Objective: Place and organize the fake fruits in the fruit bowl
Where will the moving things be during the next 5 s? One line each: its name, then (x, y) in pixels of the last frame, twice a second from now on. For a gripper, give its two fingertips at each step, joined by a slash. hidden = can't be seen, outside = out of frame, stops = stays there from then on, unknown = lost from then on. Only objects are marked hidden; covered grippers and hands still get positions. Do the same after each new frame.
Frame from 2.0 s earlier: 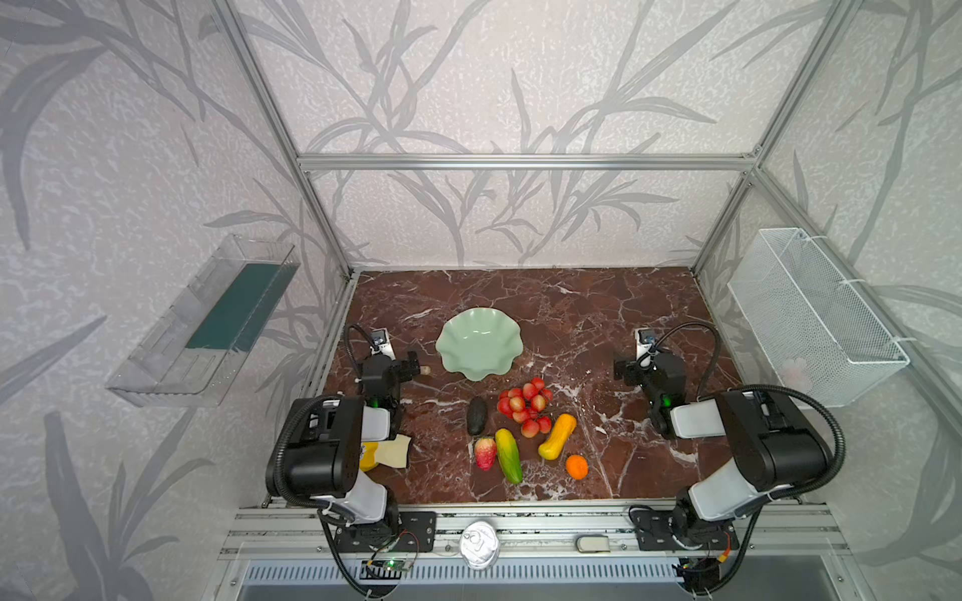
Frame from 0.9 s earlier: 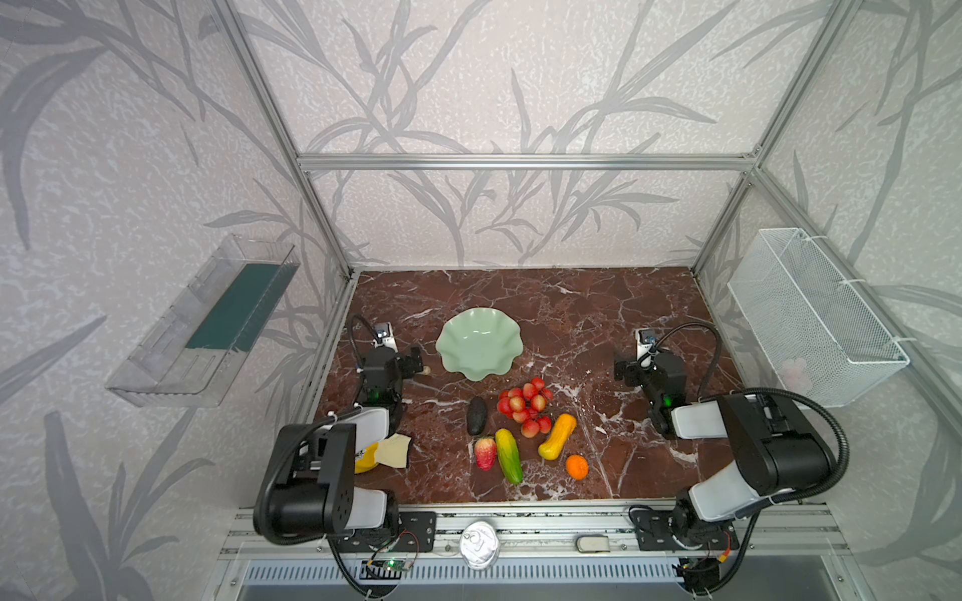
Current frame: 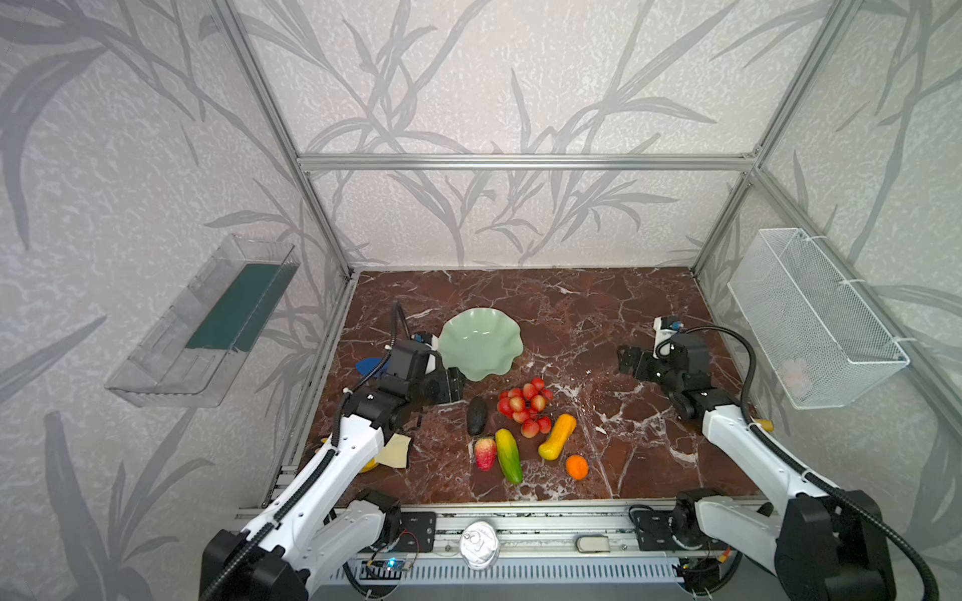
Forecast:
dark avocado: (476, 415) (476, 415) (475, 415) (471, 387) (487, 340) stops
small orange: (577, 467) (577, 467) (577, 467) (577, 467) (577, 467) (577, 467) (577, 467) hidden (523, 379) hidden (483, 368)
robot's left gripper: (437, 382)/(463, 378) (453, 409)/(481, 404) (469, 418)/(485, 415) (466, 380)/(481, 380) (484, 332)/(497, 331) (483, 346)/(503, 344) (473, 308)/(500, 305) (388, 324)/(427, 315) (370, 362)/(411, 351) stops
robot's right gripper: (618, 348)/(651, 353) (613, 351)/(644, 357) (613, 351)/(643, 358) (610, 351)/(640, 359) (578, 368)/(605, 371) (572, 417)/(598, 415) (565, 462)/(590, 455) (569, 461)/(582, 457) (536, 394)/(549, 387) (480, 361)/(491, 354) (474, 360)/(495, 349)

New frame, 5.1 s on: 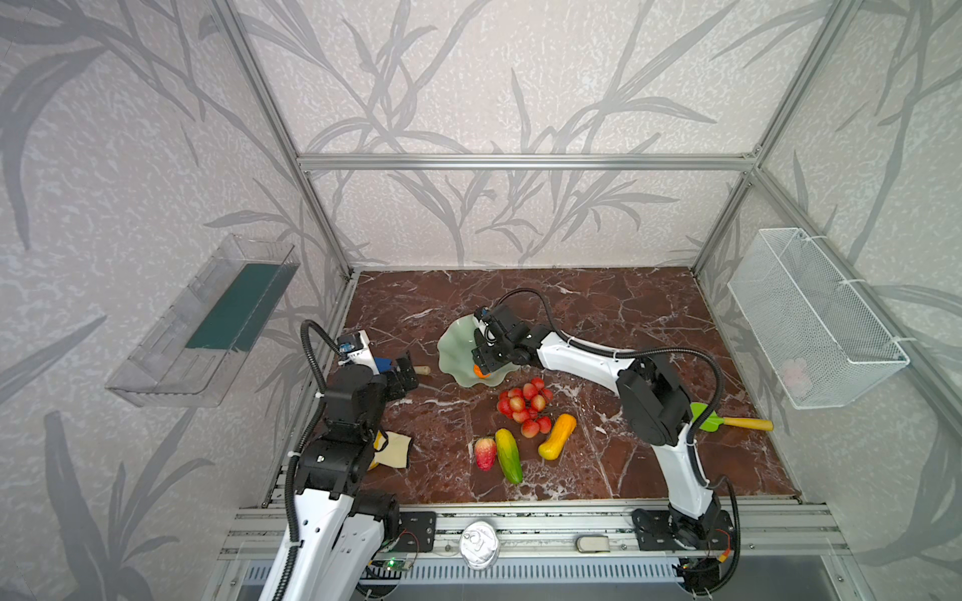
red-yellow peach: (484, 452) (484, 452) (484, 452) (486, 452) (486, 452) (482, 455) (479, 454) (464, 373) (476, 355) (472, 364) (472, 364)
robot's left gripper: (366, 364)/(408, 352) (383, 365)/(421, 356) (443, 403)/(472, 399) (455, 442)/(485, 441) (464, 445)/(492, 446) (477, 442)/(495, 443) (477, 440)/(489, 441) (460, 360)/(472, 359) (473, 345)/(483, 343) (466, 343)/(486, 339) (409, 304)/(446, 303)
robot's right gripper: (475, 358)/(496, 346) (533, 340)/(567, 331) (569, 360)/(605, 357) (575, 366)/(610, 364) (576, 364)/(611, 364) (576, 363)/(611, 363) (577, 364)/(612, 365) (575, 364)/(610, 366) (574, 368)/(608, 369) (566, 385)/(596, 388) (558, 419)/(586, 423)

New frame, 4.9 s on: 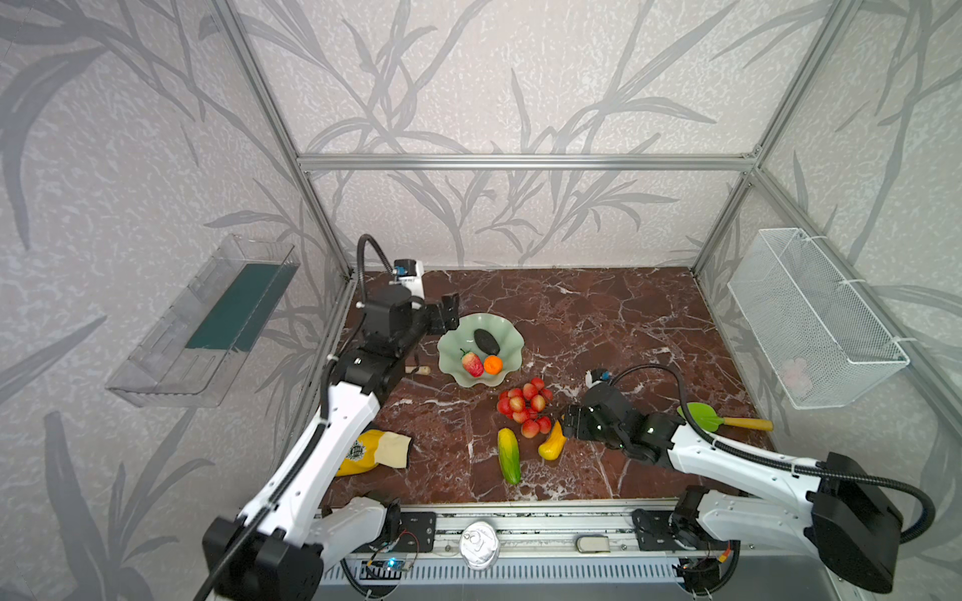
long yellow-orange fruit: (558, 436) (558, 436) (568, 434) (550, 359) (502, 337) (501, 349) stops
long green-yellow fruit: (508, 455) (508, 455) (508, 455) (508, 455) (508, 455) (508, 455) (508, 455) (508, 455) (506, 455) (477, 401) (464, 344)
robot's left gripper: (424, 297)/(458, 296) (391, 328)/(430, 324) (380, 329)/(419, 321) (379, 329)/(417, 321) (377, 329)/(415, 320) (378, 330)/(415, 321) (443, 365)/(467, 361) (487, 426)/(512, 430) (499, 453)/(518, 457) (482, 408)/(498, 411) (456, 336)/(471, 337)
robot's right gripper: (560, 415)/(589, 418) (552, 423)/(575, 430) (567, 419)/(580, 425) (546, 346)/(561, 344) (493, 326)/(505, 321) (488, 335)/(510, 326) (545, 328)/(578, 318) (598, 345)/(634, 346) (607, 342)/(643, 345) (607, 343)/(642, 347) (604, 359)/(638, 361)

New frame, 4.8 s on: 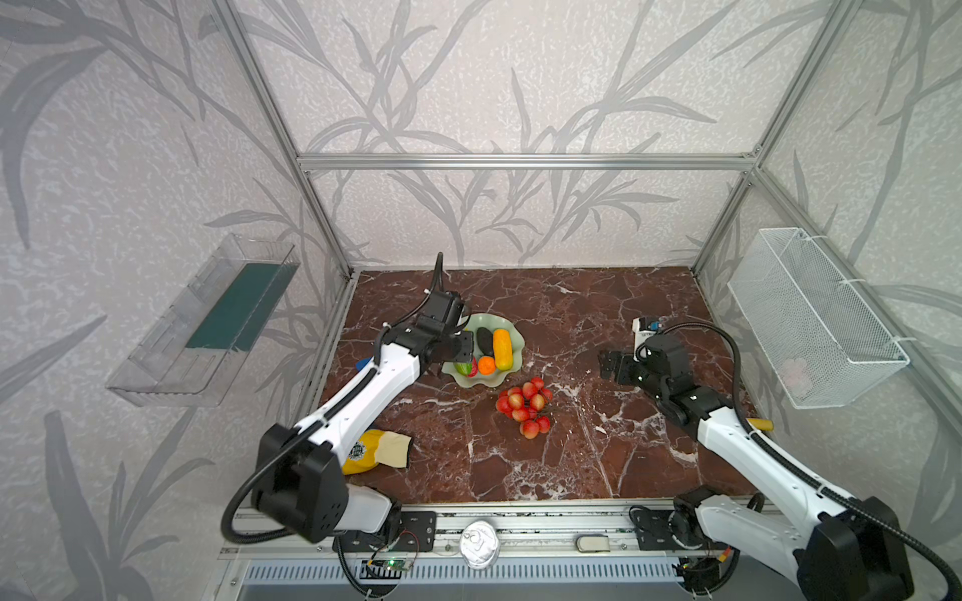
long green-yellow fruit: (461, 349) (468, 335) (468, 336) (467, 338) (467, 338) (467, 338) (467, 335) (467, 334) stops
bunch of red lychees: (526, 407) (526, 407) (526, 407) (526, 407) (526, 407) (522, 403) (518, 397) (527, 388) (520, 372) (497, 353) (476, 335)
robot's left gripper: (456, 347)/(471, 348) (462, 322)/(476, 324) (458, 329)/(479, 331) (423, 299)/(458, 301) (400, 320)/(439, 321) (397, 320)/(436, 321) (394, 320)/(433, 320) (391, 320)/(430, 320) (389, 319)/(429, 319) stops
robot's right gripper: (600, 352)/(634, 355) (609, 370)/(644, 372) (601, 378)/(634, 378) (573, 399)/(598, 394) (553, 402)/(570, 393) (538, 407)/(550, 399) (534, 404)/(535, 403) (546, 406)/(548, 405) (538, 361)/(539, 360) (489, 335)/(490, 334) (482, 348)/(500, 339)

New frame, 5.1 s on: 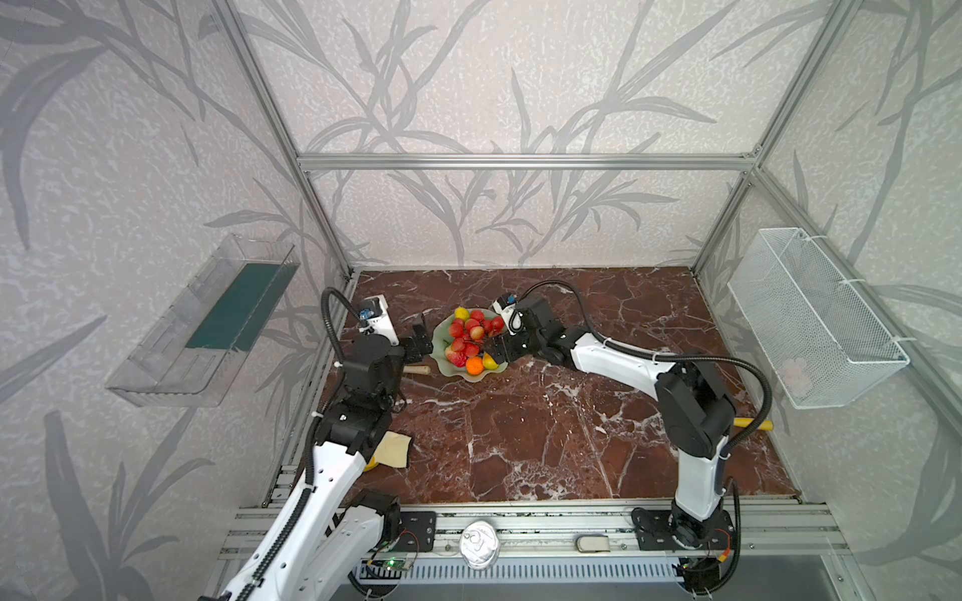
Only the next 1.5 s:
robot's left gripper: (383, 322)/(422, 315) (374, 351)/(412, 342) (356, 364)/(391, 352) (372, 358)/(408, 351)
robot's right gripper: (484, 346)/(505, 336) (596, 332)/(632, 326) (614, 360)/(649, 354) (610, 355)/(645, 347)

